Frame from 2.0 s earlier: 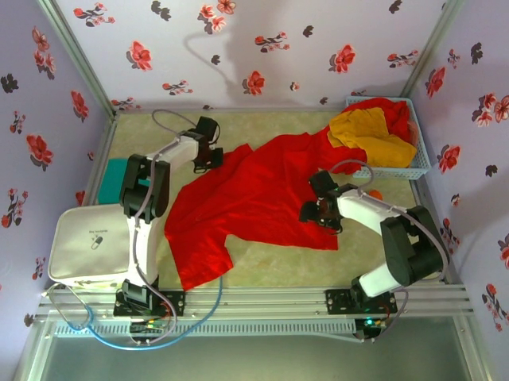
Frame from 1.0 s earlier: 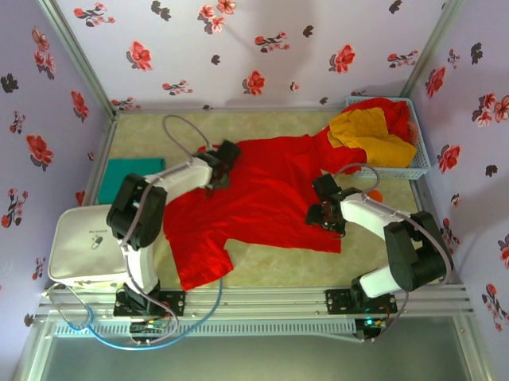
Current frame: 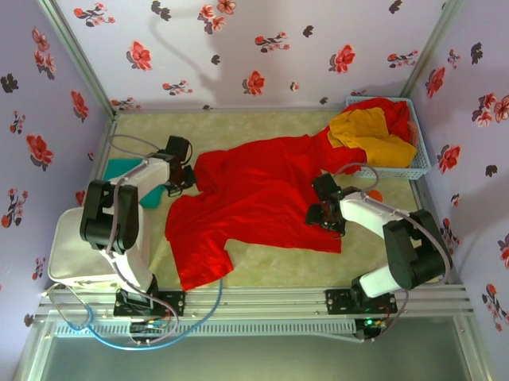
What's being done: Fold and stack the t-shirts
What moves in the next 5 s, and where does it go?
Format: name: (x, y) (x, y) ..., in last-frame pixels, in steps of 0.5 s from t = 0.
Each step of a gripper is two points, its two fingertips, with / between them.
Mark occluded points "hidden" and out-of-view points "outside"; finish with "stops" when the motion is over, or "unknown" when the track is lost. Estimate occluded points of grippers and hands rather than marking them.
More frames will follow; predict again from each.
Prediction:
robot's left gripper: (185, 185)/(187, 184) (190, 190)/(195, 188) (190, 190)/(197, 186) (193, 185)/(199, 182) (197, 178)/(203, 176) (194, 182)/(200, 181) (187, 155)/(187, 155) (178, 104)/(178, 104) (170, 108)/(189, 109) (165, 168)/(185, 164) (164, 225)/(181, 218)
robot's right gripper: (313, 222)/(332, 227) (313, 222)/(332, 227) (313, 222)/(332, 227) (313, 222)/(332, 227) (313, 222)/(332, 227) (313, 222)/(332, 227) (313, 222)/(332, 227) (313, 222)/(332, 227) (311, 222)/(333, 228) (317, 218)/(345, 227) (325, 227)/(346, 237)

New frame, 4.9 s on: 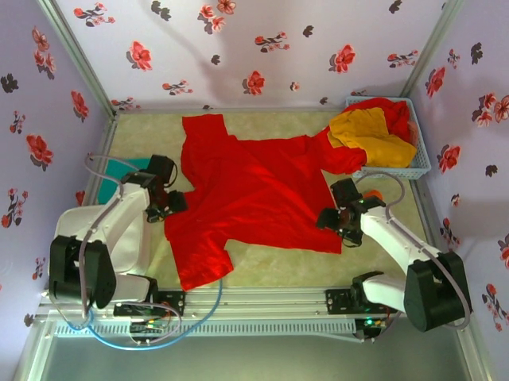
red t-shirt: (243, 196) (243, 196) (243, 196) (243, 196) (244, 194) (245, 180) (246, 166) (244, 167) (241, 172) (237, 167) (233, 130)
robot's left gripper: (164, 215)/(181, 209) (174, 256)/(190, 250) (176, 282)/(190, 277) (183, 286)/(196, 280) (192, 281)/(192, 281) (186, 241)/(186, 241) (163, 187)/(163, 187) (152, 227)/(152, 227) (155, 248)/(155, 248) (162, 164)/(162, 164) (142, 74)/(142, 74)
robot's right gripper: (323, 225)/(347, 235) (324, 237)/(342, 246) (325, 244)/(342, 256) (325, 247)/(341, 258) (332, 247)/(332, 247) (337, 221)/(337, 221) (345, 173)/(345, 173) (348, 208)/(348, 208) (344, 236)/(344, 236) (335, 149)/(335, 149) (355, 78)/(355, 78)

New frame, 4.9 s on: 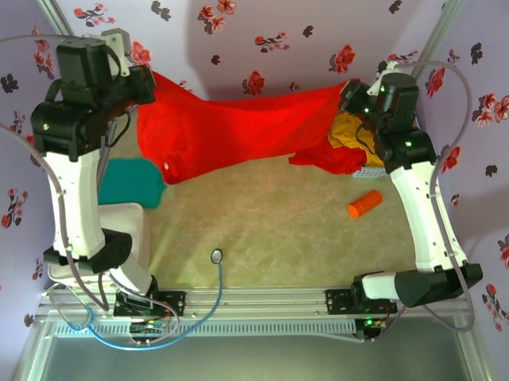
red t-shirt: (229, 129) (247, 133) (233, 189) (240, 196) (251, 198) (253, 202) (256, 206) stops
robot's left gripper: (146, 75)/(146, 75) (102, 90)/(102, 90) (58, 100)/(58, 100) (123, 90)/(123, 90) (172, 109)/(172, 109) (183, 122)/(183, 122) (181, 154)/(181, 154) (186, 182)/(186, 182) (185, 193)/(185, 193) (163, 189)/(174, 182) (187, 177)/(195, 173)
robot's right gripper: (349, 87)/(349, 87) (389, 82)/(389, 82) (400, 110)/(400, 110) (361, 111)/(361, 111) (326, 139)/(326, 139) (327, 137)/(327, 137) (326, 155)/(326, 155) (329, 164)/(329, 164) (329, 167)/(329, 167) (320, 156)/(335, 165) (308, 157)/(322, 165)

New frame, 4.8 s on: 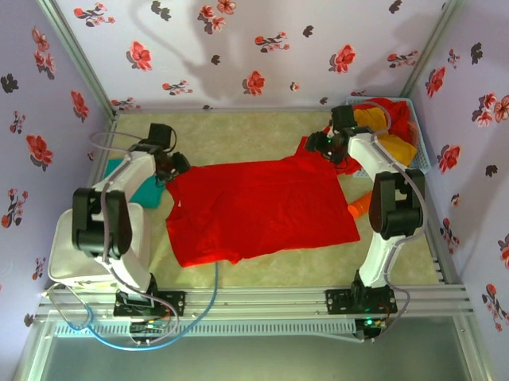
robot's left gripper: (177, 174)/(186, 169) (187, 174)/(195, 170) (182, 162)/(189, 160) (197, 165)/(205, 164) (213, 205)/(219, 206) (205, 201)/(212, 203) (200, 200)/(207, 202) (196, 197)/(202, 199) (197, 197)/(197, 197) (202, 193)/(202, 193) (210, 198)/(210, 198)
robot's right gripper: (310, 148)/(325, 157) (309, 166)/(322, 173) (310, 167)/(323, 174) (306, 161)/(322, 170) (303, 170)/(319, 179) (303, 173)/(318, 182) (301, 174)/(316, 182) stops

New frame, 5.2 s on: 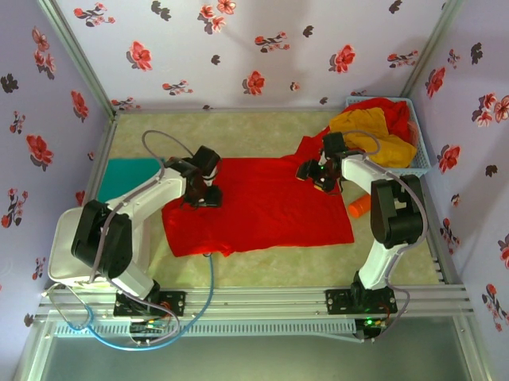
robot's left gripper: (204, 203)/(216, 203) (185, 219)/(194, 217) (171, 240)/(185, 234) (167, 269)/(179, 258) (172, 257)/(182, 246) (167, 261)/(176, 252) (168, 262)/(178, 253) (176, 254)/(187, 245) (178, 254)/(187, 248) (190, 227)/(190, 227) (208, 193)/(208, 193)
robot's right gripper: (300, 178)/(314, 185) (299, 178)/(314, 186) (303, 193)/(326, 203) (331, 215)/(350, 228) (337, 228)/(352, 240) (336, 228)/(350, 240) (335, 226)/(349, 238) (333, 225)/(348, 237) stops

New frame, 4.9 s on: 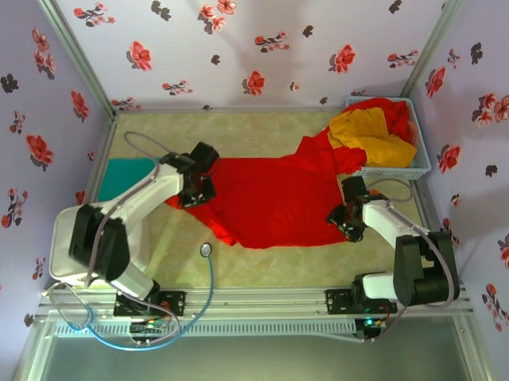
robot's left gripper: (202, 201)/(202, 201) (213, 182)/(221, 181) (195, 209)/(204, 206) (204, 205)/(209, 204) (202, 206)/(207, 204) (205, 210)/(208, 209) (206, 211)/(206, 211) (203, 214)/(214, 210) (212, 213)/(212, 213) (213, 200)/(213, 200) (220, 199)/(220, 199)
robot's right gripper: (332, 223)/(346, 234) (331, 221)/(345, 232) (329, 219)/(343, 230) (328, 218)/(342, 229) (327, 217)/(341, 228) (327, 217)/(341, 228) stops

